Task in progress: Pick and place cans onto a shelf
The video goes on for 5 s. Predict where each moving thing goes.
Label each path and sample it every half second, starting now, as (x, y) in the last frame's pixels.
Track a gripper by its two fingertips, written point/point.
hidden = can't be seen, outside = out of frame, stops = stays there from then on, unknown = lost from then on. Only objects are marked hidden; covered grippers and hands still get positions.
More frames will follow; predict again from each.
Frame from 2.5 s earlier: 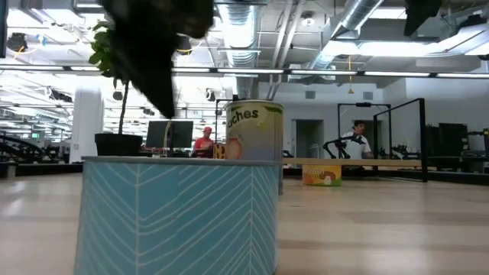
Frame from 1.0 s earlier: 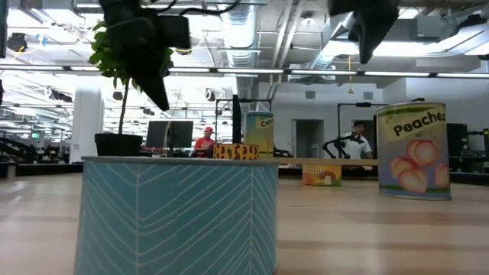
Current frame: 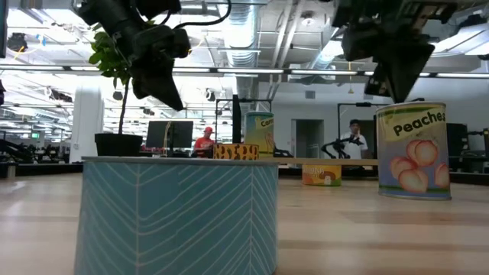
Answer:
peaches can: (413, 151) (413, 151) (412, 151) (400, 145) (359, 121) (318, 97) (302, 127) (293, 137) stops
robot's right gripper: (401, 97)/(398, 103) (407, 102)/(400, 112) (404, 117)/(393, 135) (396, 124)/(395, 126) (368, 90)/(368, 90) (326, 79)/(326, 79) (304, 110)/(304, 110) (296, 122)/(296, 122) (296, 122)/(296, 122) (296, 123)/(300, 124) (297, 99)/(300, 102)

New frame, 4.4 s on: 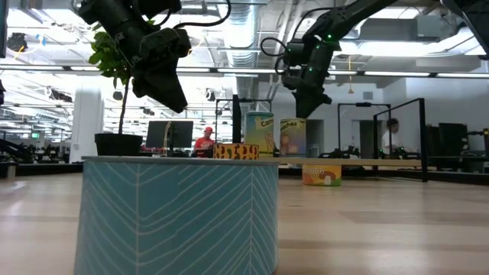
orange chili-pattern can: (236, 166) (236, 166) (236, 166) (236, 166) (236, 166) (236, 166) (236, 166) (236, 166) (236, 166) (239, 166) (256, 166)
robot's left gripper: (182, 111)/(185, 107) (182, 112)/(185, 107) (182, 112)/(185, 107) (182, 111)/(185, 107) (182, 111)/(185, 107) (183, 111)/(186, 107) (203, 96)/(207, 89) (221, 121)/(225, 116) (229, 142)/(233, 139) (230, 158)/(234, 155) (250, 134)/(254, 130)
robot's right gripper: (296, 122)/(299, 124) (295, 106)/(299, 108) (294, 106)/(296, 109) (297, 121)/(299, 123) (297, 122)/(299, 123) (334, 89)/(336, 92) (357, 41)/(357, 46) (381, 14)/(381, 20) outside outside outside

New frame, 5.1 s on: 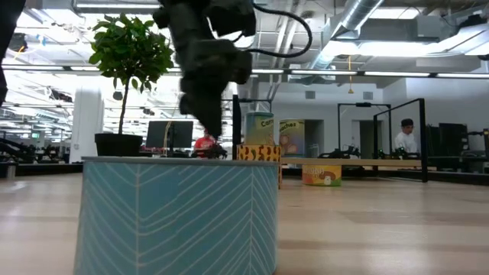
orange chili-pattern can: (259, 167) (314, 168) (358, 169) (358, 169) (358, 169) (357, 168) (356, 167) (354, 168) (354, 168) (354, 168) (355, 152)
robot's left gripper: (219, 139)/(222, 136) (290, 143)/(291, 142) (237, 157)/(237, 157) (175, 131)/(174, 131) (156, 140)/(156, 140) (154, 128)/(154, 128) (146, 122)/(146, 122) (147, 122)/(147, 122) (147, 122)/(147, 122) (150, 121)/(150, 121) (153, 120)/(153, 120)
robot's right gripper: outside outside outside (386, 52)/(385, 57) (361, 104)/(361, 109) (354, 135)/(353, 140) (351, 152)/(350, 157) (340, 135)/(339, 139) (351, 148)/(350, 151) (348, 154)/(346, 157) (351, 148)/(351, 148)

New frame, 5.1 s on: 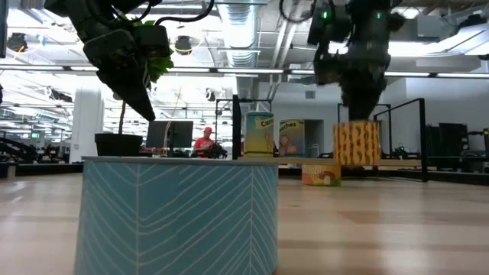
orange chili-pattern can: (356, 144) (345, 106) (333, 137) (330, 147) stops
robot's left gripper: (153, 120)/(153, 120) (154, 119)/(154, 119) (157, 118)/(157, 118) (157, 118)/(157, 118) (157, 118)/(157, 118) (157, 118)/(157, 118) (162, 114)/(162, 114) (194, 19)/(194, 19) outside outside (192, 32)/(192, 32)
robot's right gripper: (352, 134)/(352, 134) (346, 96)/(346, 96) (336, 126)/(336, 126) (333, 141)/(334, 141) (330, 138)/(333, 138) (333, 101)/(336, 104) (363, 56)/(361, 62) (375, 53)/(372, 59) (487, 3)/(472, 17) outside outside

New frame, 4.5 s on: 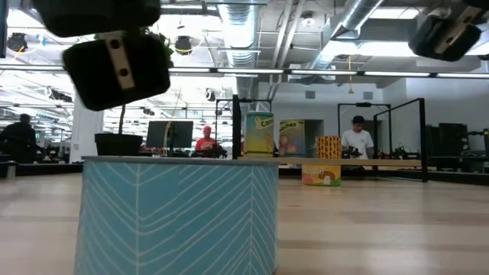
blue herringbone can: (177, 222) (177, 222) (177, 222) (208, 215) (268, 190) (281, 184) stops
green dotted peas can: hidden hidden hidden hidden hidden hidden hidden hidden (477, 173) (418, 170) (385, 169)
robot's left gripper: outside (192, 32)/(192, 32) (243, 71)/(243, 71) (219, 179)/(219, 179) (293, 142)/(293, 142) (200, 47)/(200, 47) outside outside outside outside (95, 19)/(95, 19)
robot's right gripper: outside outside outside outside outside outside outside outside outside (417, 158)/(416, 159) (390, 79)/(390, 80)

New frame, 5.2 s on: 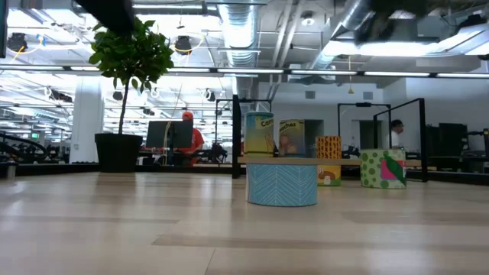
blue herringbone can: (281, 184) (281, 184) (285, 183) (303, 179) stops
green dotted peas can: (384, 169) (384, 169) (384, 169) (384, 169) (384, 169) (384, 169) (384, 169) (384, 169) (382, 169) (371, 161) (351, 141)
robot's left gripper: (130, 31)/(130, 31) (261, 119)/(261, 119) (284, 198)/(284, 198) (276, 188)/(276, 188) (195, 124)/(195, 124) (187, 125)/(187, 125) (206, 129)/(206, 129) (181, 127)/(181, 127) stops
robot's right gripper: (432, 16)/(429, 21) outside outside outside (377, 22)/(377, 22) (395, 89)/(395, 89) (372, 124)/(373, 125) (369, 136)/(369, 141) (379, 161)/(379, 167) (367, 156)/(367, 156) (352, 125)/(352, 125)

